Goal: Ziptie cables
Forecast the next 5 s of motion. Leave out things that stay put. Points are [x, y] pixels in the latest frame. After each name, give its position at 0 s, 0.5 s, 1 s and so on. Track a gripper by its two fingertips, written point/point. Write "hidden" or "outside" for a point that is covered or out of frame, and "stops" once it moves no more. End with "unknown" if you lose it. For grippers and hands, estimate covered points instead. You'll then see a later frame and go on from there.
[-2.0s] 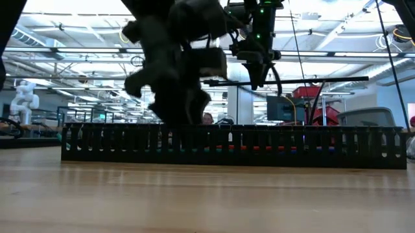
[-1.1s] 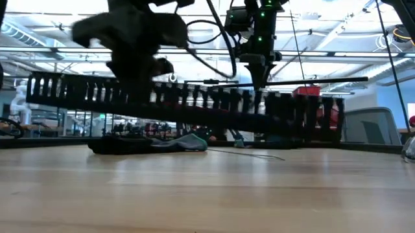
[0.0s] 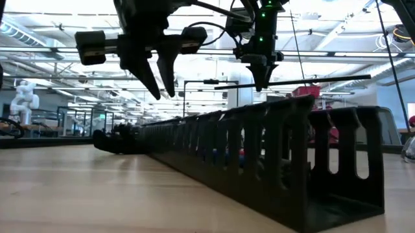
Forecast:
black slotted cable duct: [272, 158] [272, 158] [272, 158] [272, 158] [272, 158] [272, 158] [218, 165] [119, 106] [108, 88] [122, 84] [131, 88]
long black duct cover: [292, 82] [292, 82] [292, 83] [290, 83] [287, 84] [286, 84] [284, 84] [283, 84] [284, 84] [285, 83] [286, 81]
bundle of coloured cables: [227, 154] [227, 154] [227, 154] [227, 154] [227, 154] [227, 154] [183, 155] [161, 109] [162, 89] [166, 78] [170, 77]
grey and green pouch: [148, 144] [148, 144] [148, 144] [148, 144] [148, 144] [148, 144] [148, 144] [177, 143] [190, 144] [198, 144] [204, 145]
robot's left gripper: [170, 97]/[160, 99] [194, 57]/[190, 41] [165, 115]/[188, 103] [147, 111]/[176, 98] [137, 129]/[166, 119] [146, 143]/[173, 135] [155, 147]/[157, 147] [169, 123]/[169, 123] [150, 99]/[150, 99] [167, 86]/[167, 86] [186, 71]/[186, 71]

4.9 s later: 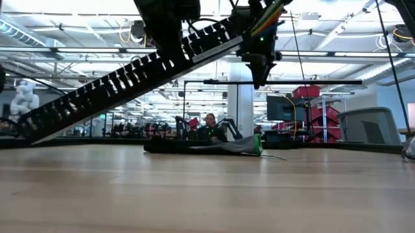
black slotted cable duct: [133, 82] [133, 123] [136, 135] [137, 142] stops
long black duct cover: [285, 82] [298, 72] [302, 69] [307, 64] [306, 54] [296, 48] [282, 60] [271, 81] [262, 118] [260, 117] [258, 117]
bundle of coloured cables: [169, 70] [182, 126] [186, 140] [188, 148] [188, 148] [188, 148] [188, 148] [188, 148] [186, 148] stops
robot's left gripper: [183, 67]/[183, 67] [191, 123]/[191, 123] [205, 146]/[205, 146] [234, 91]/[236, 86] [180, 6]/[182, 4] outside [111, 15]/[106, 12] [98, 68]/[94, 66] [105, 73]/[102, 72] stops
robot's right gripper: [257, 88]/[263, 86] [267, 78]/[273, 76] [272, 74]/[278, 72] [273, 73]/[278, 72] [275, 60]/[279, 63] [258, 40]/[257, 50] [228, 59]/[231, 71] [233, 82]/[231, 94] [219, 114]/[218, 121] [216, 112]/[216, 120] [216, 112]/[216, 119]

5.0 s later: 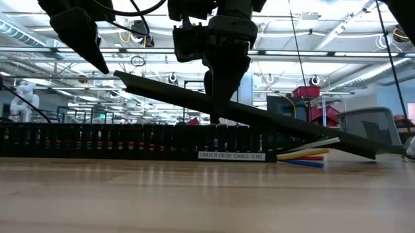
long black duct cover: [258, 117] [264, 118] [275, 98] [273, 109] [270, 112] [267, 114] [263, 112] [261, 105] [258, 98] [254, 107] [249, 116]
robot's left gripper: [106, 72]/[105, 71] [107, 71]/[106, 71] [108, 71]/[107, 70] [134, 68]/[132, 64] [147, 61]/[147, 49] [154, 71]/[155, 59] [151, 95]/[152, 88] [148, 111]/[149, 106] [145, 117]/[145, 113] stops
robot's right gripper: [216, 112]/[216, 119] [222, 115]/[221, 120] [232, 96]/[231, 104] [230, 111]/[230, 117] [230, 117]/[229, 122] [225, 119]/[226, 122] [222, 114]/[222, 118] [224, 114]/[224, 118] [210, 112]/[214, 117] [204, 120]/[209, 124] [206, 125]/[209, 128]

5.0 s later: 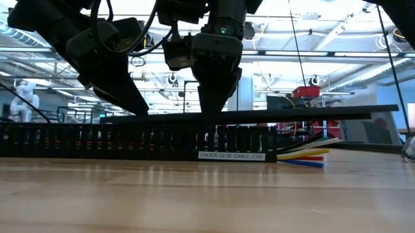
long black duct cover: [249, 116] [246, 120] [243, 123] [240, 126] [239, 126] [235, 128] [240, 129] [241, 129] [236, 129] [230, 129] [226, 129]
bundle of coloured cables: [184, 148] [184, 148] [183, 148] [183, 148] [183, 148] [183, 148] [185, 149] [186, 149] [181, 148] [174, 148] [169, 148]
robot's left gripper: [146, 116]/[147, 112] [146, 115]/[148, 112] [146, 115]/[148, 111] [151, 128]/[154, 126] [152, 143]/[156, 142] [156, 150]/[160, 149] [155, 150]/[159, 150] [158, 149]/[163, 149] [159, 132]/[162, 131] [135, 87]/[135, 82] [99, 67]/[102, 62]
robot's right gripper: [206, 125]/[209, 128] [202, 133]/[205, 135] [198, 136]/[201, 137] [201, 137]/[203, 138] [201, 138]/[204, 139] [204, 140]/[204, 140] [202, 139]/[204, 142] [202, 124]/[201, 128] [208, 66]/[210, 69] [226, 67]/[228, 71] [249, 74]/[254, 88]

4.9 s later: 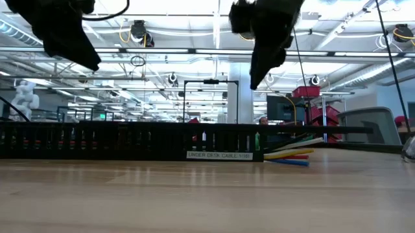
long black duct cover: [226, 129] [226, 129] [226, 129] [226, 129] [226, 129] [226, 129] [228, 129] [227, 129] [230, 129] [233, 129] [237, 129]
bundle of coloured cables: [169, 148] [169, 148] [169, 148] [169, 148] [169, 148] [169, 148] [169, 148] [169, 147] [171, 147] [175, 147] [179, 147]
robot's left gripper: [97, 69]/[99, 63] [87, 89]/[83, 87] outside [32, 57]/outside [22, 100]/outside [10, 126]/outside [5, 155]/outside [9, 160]/outside [17, 158]/outside [19, 158]/outside [24, 157]/outside
robot's right gripper: [252, 79]/[254, 89] [245, 99]/[247, 109] [246, 100]/[245, 108] [252, 110]/[247, 114] [245, 111]/[245, 117] [242, 110]/[244, 116] [241, 108]/[243, 115] [257, 98]/[260, 106] [241, 73]/[248, 82] [247, 91]/[247, 91] [252, 122]/[252, 122]

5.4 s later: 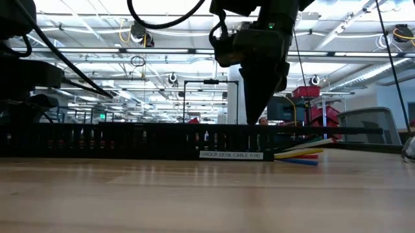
black slotted cable duct: [135, 142] [137, 142] [141, 142] [143, 141] [147, 140] [157, 140] [157, 139] [157, 140] [159, 143] [166, 143] [165, 143]
long black duct cover: [240, 129] [242, 129] [246, 129] [249, 129] [253, 129] [266, 128] [267, 129] [267, 129] [268, 129] [275, 129] [274, 129]
bundle of coloured cables: [182, 148] [185, 148] [192, 148] [196, 146] [202, 147] [219, 148] [216, 146] [216, 147] [221, 150] [229, 150] [227, 150]
robot's left gripper: [27, 157]/outside [28, 156]/outside [39, 154]/[13, 159] [46, 151]/[21, 157] [47, 151]/[21, 156] [53, 148]/[25, 153] [55, 147]/[28, 152] [58, 147]/[37, 151] [51, 157]/[22, 165] [55, 161]/[27, 168] [54, 161]/[26, 168]
robot's right gripper: [250, 121]/[250, 121] [233, 130]/[233, 130] [206, 131]/[206, 131] [201, 98]/[201, 98] [214, 83]/[215, 84] [199, 78]/[203, 88] [209, 96]/[209, 96] [218, 104]/[218, 104] [213, 110]/[213, 110] [218, 116]/[218, 116] [188, 127]/[188, 127]

